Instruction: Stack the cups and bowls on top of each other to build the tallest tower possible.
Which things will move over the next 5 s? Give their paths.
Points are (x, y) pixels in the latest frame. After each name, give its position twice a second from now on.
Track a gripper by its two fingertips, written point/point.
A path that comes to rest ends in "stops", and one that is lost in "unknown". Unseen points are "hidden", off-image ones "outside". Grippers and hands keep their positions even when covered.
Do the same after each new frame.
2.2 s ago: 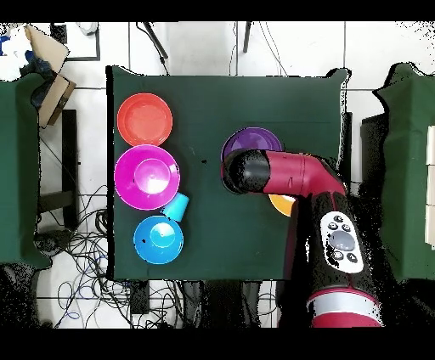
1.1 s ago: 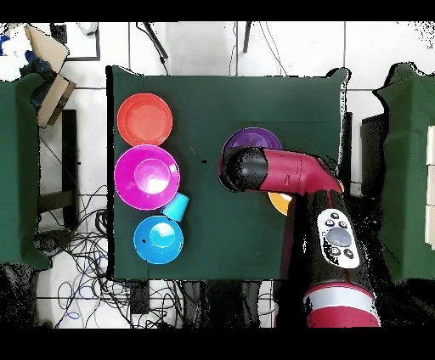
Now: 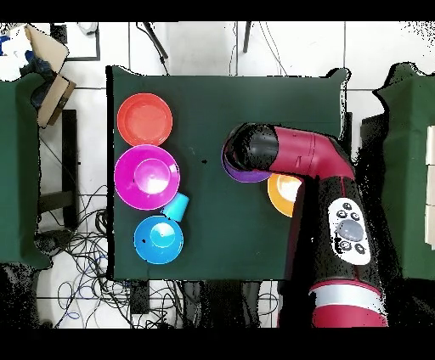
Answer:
gripper: (256, 142)/(256, 142) (255, 137)/(255, 137) (244, 138)/(244, 138) (233, 144)/(233, 144) (233, 143)/(233, 143) (234, 142)/(234, 142) (239, 143)/(239, 143) (251, 139)/(251, 139) (261, 138)/(261, 138) (258, 142)/(258, 142) (254, 152)/(254, 152)

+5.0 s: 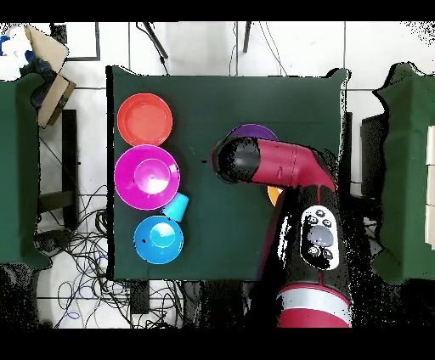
gripper: (252, 154)/(252, 154) (247, 158)/(247, 158) (242, 155)/(242, 155) (241, 155)/(241, 155) (241, 155)/(241, 155) (241, 154)/(241, 154) (243, 149)/(243, 149) (239, 141)/(249, 150) (239, 143)/(250, 152) (240, 141)/(251, 150) (240, 136)/(252, 146)

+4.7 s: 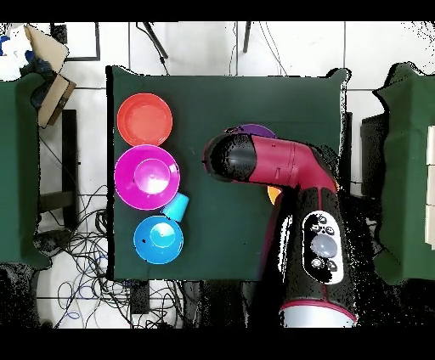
gripper: (241, 139)/(252, 149) (237, 135)/(248, 145) (220, 132)/(232, 142) (218, 135)/(230, 145) (214, 144)/(227, 154) (189, 164)/(201, 174) (163, 173)/(176, 182) (160, 179)/(172, 187) (165, 180)/(177, 188) (158, 182)/(169, 191) (150, 183)/(161, 191)

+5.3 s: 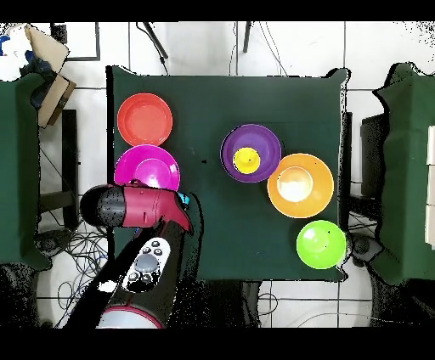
gripper: (153, 187)/(164, 195) (158, 195)/(168, 202) (155, 196)/(165, 204) (151, 195)/(161, 203) (148, 206)/(158, 215) (142, 225)/(152, 233) (141, 228)/(151, 237) (141, 231)/(151, 239) (140, 231)/(150, 239) (139, 231)/(148, 240) (131, 232)/(141, 241)

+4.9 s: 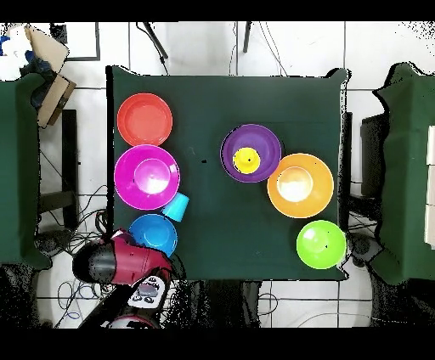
blue bowl: (153, 238) (153, 238) (153, 238) (153, 238) (153, 238) (152, 238) (146, 238) (143, 236) (142, 236) (147, 236) (147, 236)
gripper: (133, 233)/(143, 241) (129, 231)/(139, 239) (130, 235)/(141, 243) (131, 234)/(141, 242) (133, 230)/(143, 239) (132, 228)/(142, 237) (131, 224)/(141, 231) (131, 220)/(141, 228) (130, 219)/(140, 227) (128, 229)/(138, 237) (126, 226)/(137, 234)

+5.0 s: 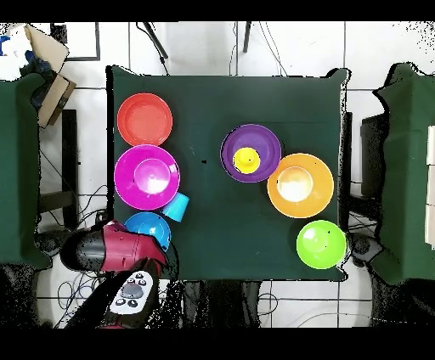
blue bowl: (147, 236) (147, 236) (147, 236) (147, 236) (148, 237) (151, 238) (156, 234) (169, 229) (191, 236) (222, 239) (265, 224)
light blue cup: (176, 207) (176, 207) (176, 207) (176, 207) (176, 207) (176, 207) (178, 203) (182, 199) stops
gripper: (126, 226)/(137, 234) (124, 221)/(134, 229) (123, 216)/(134, 224) (125, 215)/(135, 222) (132, 217)/(142, 224) (135, 214)/(144, 221) (144, 212)/(144, 212) (151, 207)/(151, 207) (178, 221)/(178, 221) (205, 218)/(205, 218) (249, 201)/(249, 201)

